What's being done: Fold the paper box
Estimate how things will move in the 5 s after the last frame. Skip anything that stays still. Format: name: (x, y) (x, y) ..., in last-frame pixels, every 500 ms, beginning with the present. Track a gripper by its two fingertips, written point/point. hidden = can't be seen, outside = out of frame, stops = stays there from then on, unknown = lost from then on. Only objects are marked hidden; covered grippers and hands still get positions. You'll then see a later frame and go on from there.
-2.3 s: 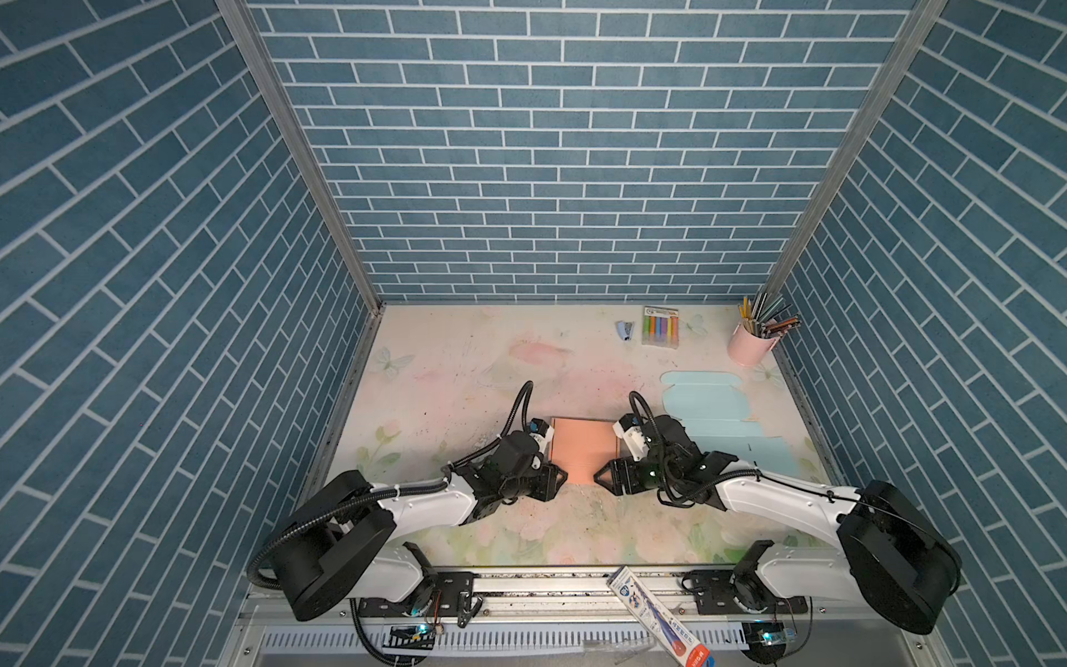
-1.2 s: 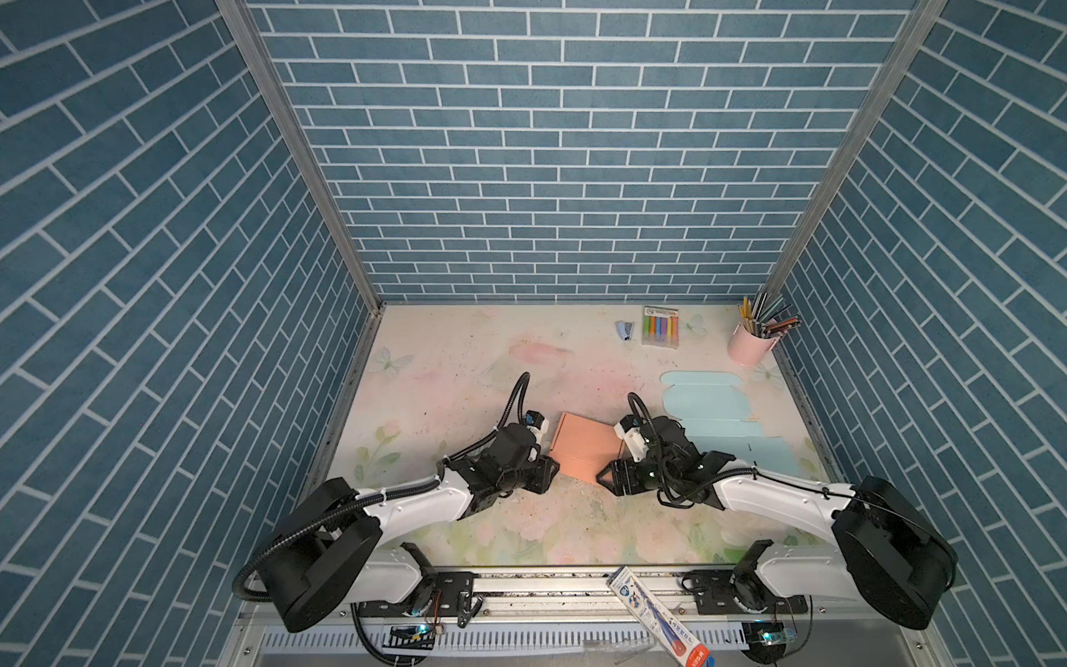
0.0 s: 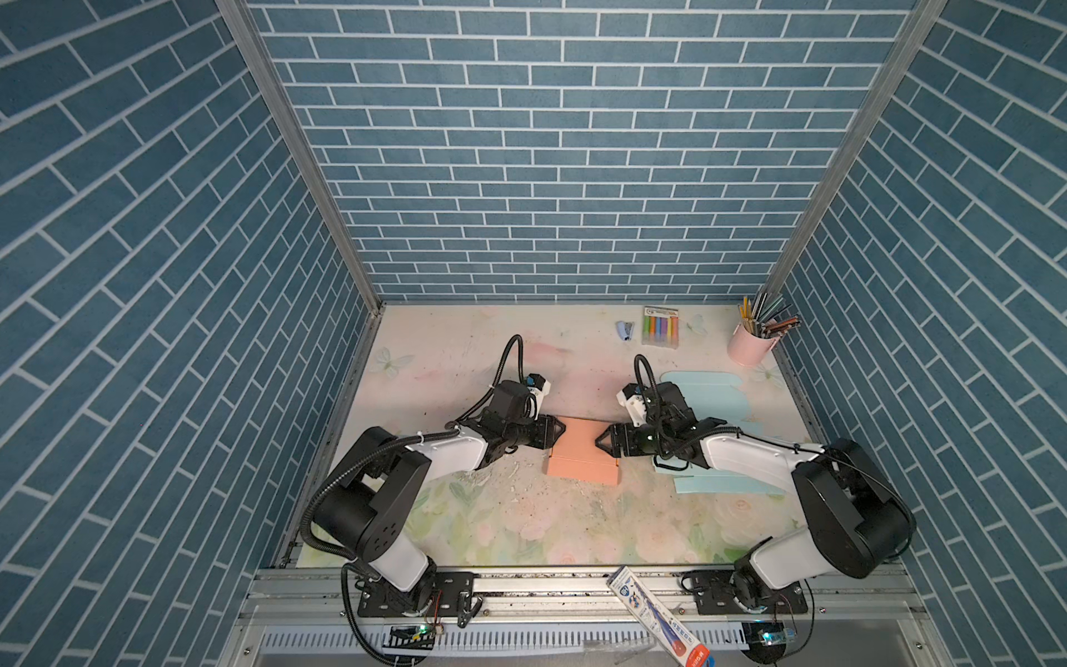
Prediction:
robot's left gripper: (550, 425)/(564, 428) (549, 428)/(563, 431) (541, 452)/(556, 456) (546, 469)/(561, 472) stops
robot's right gripper: (597, 443)/(620, 442) (594, 440)/(619, 437) (603, 461)/(630, 456) (597, 477)/(623, 472) stops

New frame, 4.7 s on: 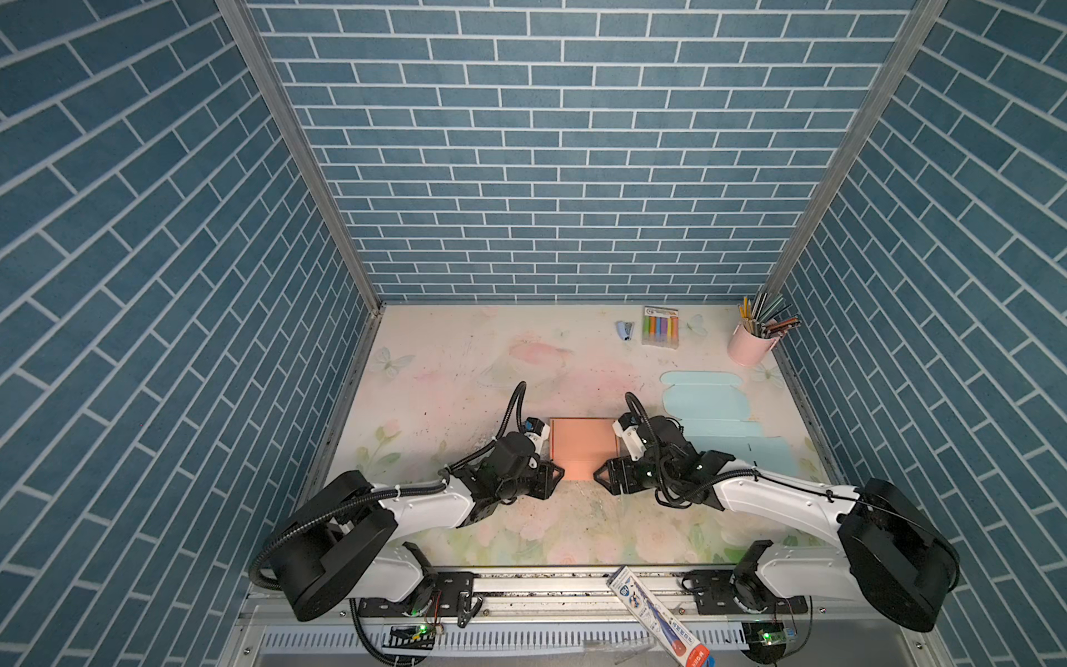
robot's left gripper: (552, 470)/(563, 473) (552, 470)/(563, 473) (552, 469)/(563, 472) (552, 469)/(563, 471) (551, 469)/(562, 471) (551, 471)/(561, 473) (548, 472)/(558, 474) (535, 448)/(548, 451) (547, 447)/(560, 450) stops

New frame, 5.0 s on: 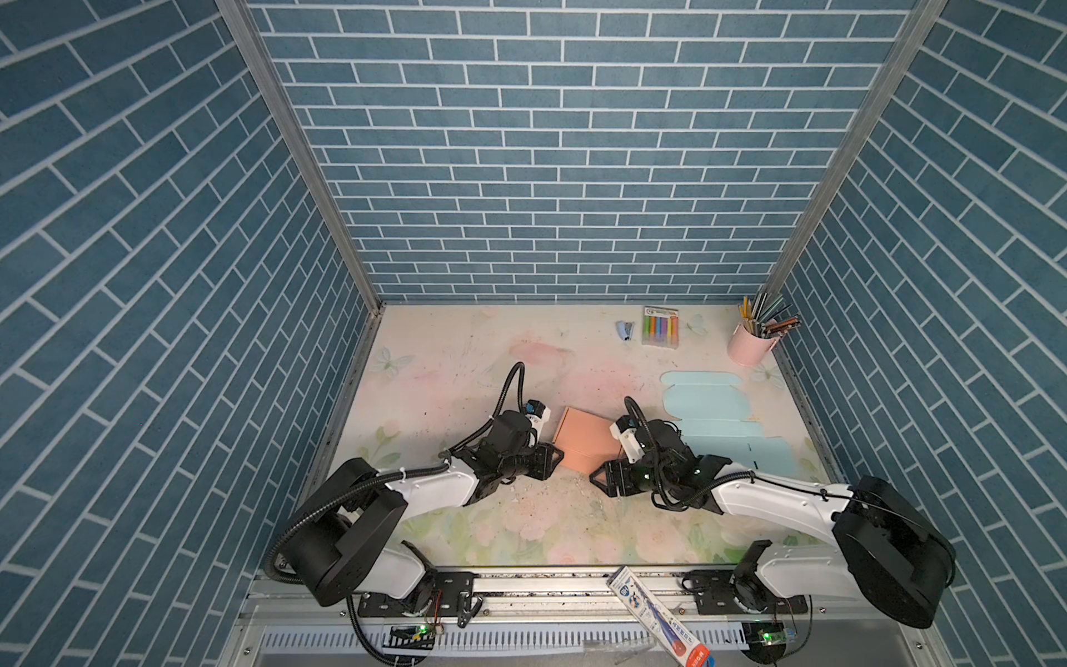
robot's left gripper: (551, 452)/(563, 456) (550, 458)/(561, 461) (550, 460)/(560, 463) (551, 461)/(560, 464) (535, 445)/(550, 449) (555, 403)/(573, 407) (562, 417)/(573, 419) (548, 435)/(559, 436) (547, 439)/(558, 441) (539, 457)/(553, 460) (543, 473)/(557, 476)
robot's right gripper: (591, 479)/(614, 475) (594, 478)/(618, 474) (595, 478)/(619, 474) (598, 479)/(623, 475) (604, 477)/(631, 474) (614, 452)/(639, 457) (604, 440)/(626, 442) (589, 446)/(612, 444) (590, 447)/(615, 444) (601, 460)/(628, 455) (596, 485)/(622, 480)

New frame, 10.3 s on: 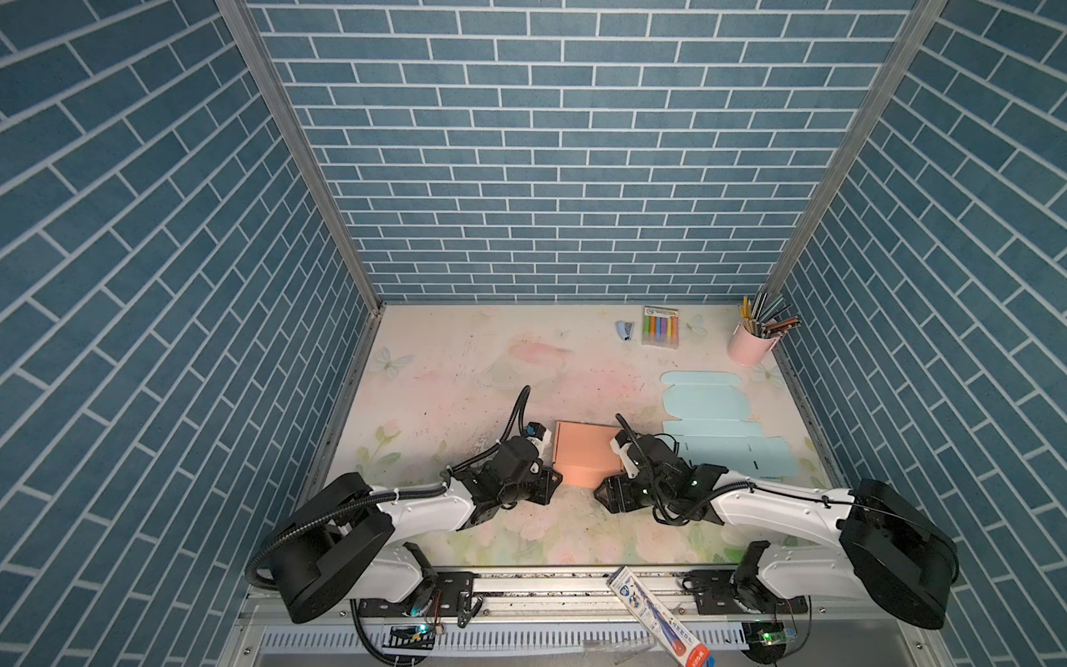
robot's left gripper: (552, 477)/(561, 479) (554, 475)/(562, 477) (555, 474)/(563, 476) (560, 467)/(568, 469) (562, 467)/(570, 469) (563, 461)/(572, 463) (560, 454)/(570, 457) (549, 473)/(559, 477) (584, 508)/(584, 508) (599, 508)/(599, 508) (581, 517)/(585, 519)
robot's right gripper: (595, 495)/(620, 489) (602, 497)/(629, 491) (613, 463)/(643, 456) (593, 414)/(619, 407) (594, 432)/(617, 424) (596, 448)/(617, 441) (595, 449)/(615, 443) (605, 447)/(626, 443) (613, 467)/(634, 466) (608, 475)/(629, 471) (611, 452)/(634, 449)

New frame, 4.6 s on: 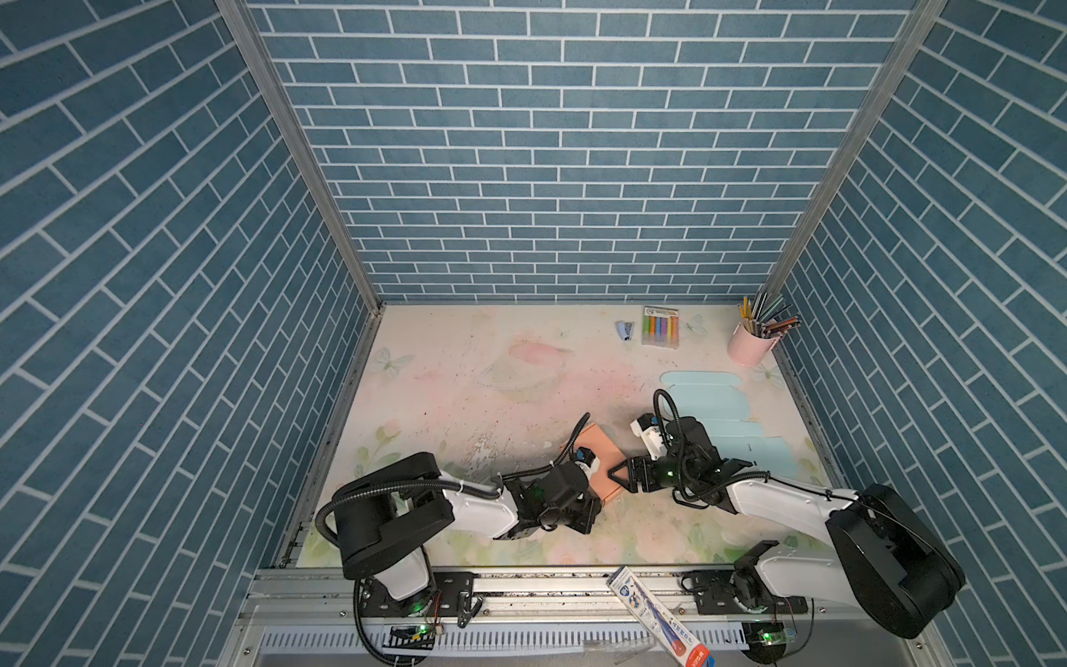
salmon paper box: (605, 464) (602, 462) (602, 462) (604, 461) (604, 464) (590, 453) (568, 409) (561, 370) stops
robot's left gripper: (599, 508)/(599, 508) (574, 516)/(582, 519) (558, 419)/(578, 424) (569, 435)/(589, 440) (571, 442)/(587, 447) (560, 446)/(573, 449) (535, 407)/(547, 407) (533, 371)/(544, 370) (532, 366)/(547, 364) (518, 368)/(542, 363) (554, 403)/(580, 408)
robot's right gripper: (608, 475)/(630, 471) (612, 445)/(636, 442) (623, 485)/(647, 481) (613, 496)/(633, 497) (613, 484)/(633, 485) (604, 458)/(625, 458) (573, 400)/(593, 399) (567, 361)/(585, 363) (568, 364)/(588, 366) (585, 352)/(612, 354) (631, 390)/(665, 389)

